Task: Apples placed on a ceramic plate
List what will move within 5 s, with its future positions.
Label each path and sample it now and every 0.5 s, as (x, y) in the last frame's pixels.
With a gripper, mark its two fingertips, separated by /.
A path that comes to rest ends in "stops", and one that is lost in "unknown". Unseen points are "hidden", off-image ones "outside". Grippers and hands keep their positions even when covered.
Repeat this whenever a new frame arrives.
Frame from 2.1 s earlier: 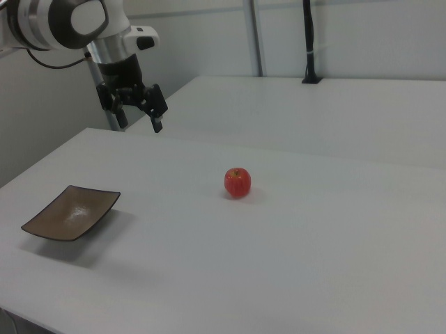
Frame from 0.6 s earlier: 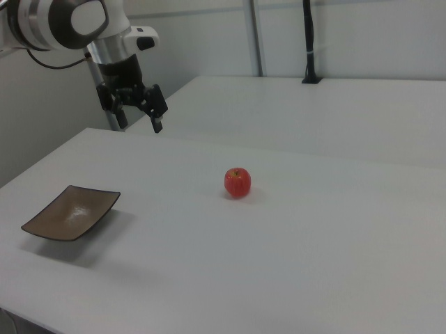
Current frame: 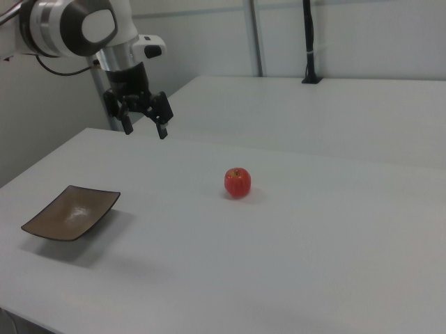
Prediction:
red apple: (238, 182) (238, 182) (238, 182) (238, 182) (238, 182) (238, 182) (238, 180) (239, 176) (239, 172) (217, 167) (176, 161)
gripper: (163, 137)/(132, 133) (189, 126)/(158, 122) (216, 124)/(186, 120) (232, 141)/(204, 137) (242, 158)/(215, 155) (250, 172)/(224, 170) (250, 177)/(224, 175) (252, 182)/(227, 183) (251, 182)/(231, 183) (246, 146)/(226, 148) (199, 134)/(176, 133)

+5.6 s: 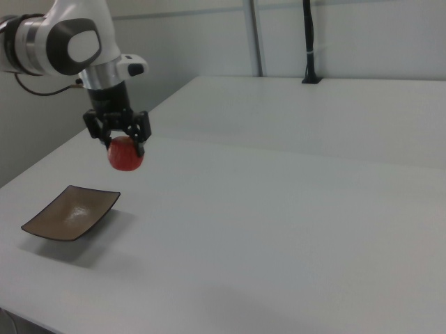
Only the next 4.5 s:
red apple: (125, 154) (75, 166) (72, 180) (76, 194) (79, 207) stops
gripper: (142, 155)/(115, 154) (94, 164)/(67, 165) (72, 188)/(47, 188) (89, 207)/(70, 206) (91, 206)/(71, 206) (92, 206)/(68, 204) (87, 197)/(64, 194) (81, 156)/(60, 152) (82, 131)/(65, 123) (122, 134)/(100, 126)

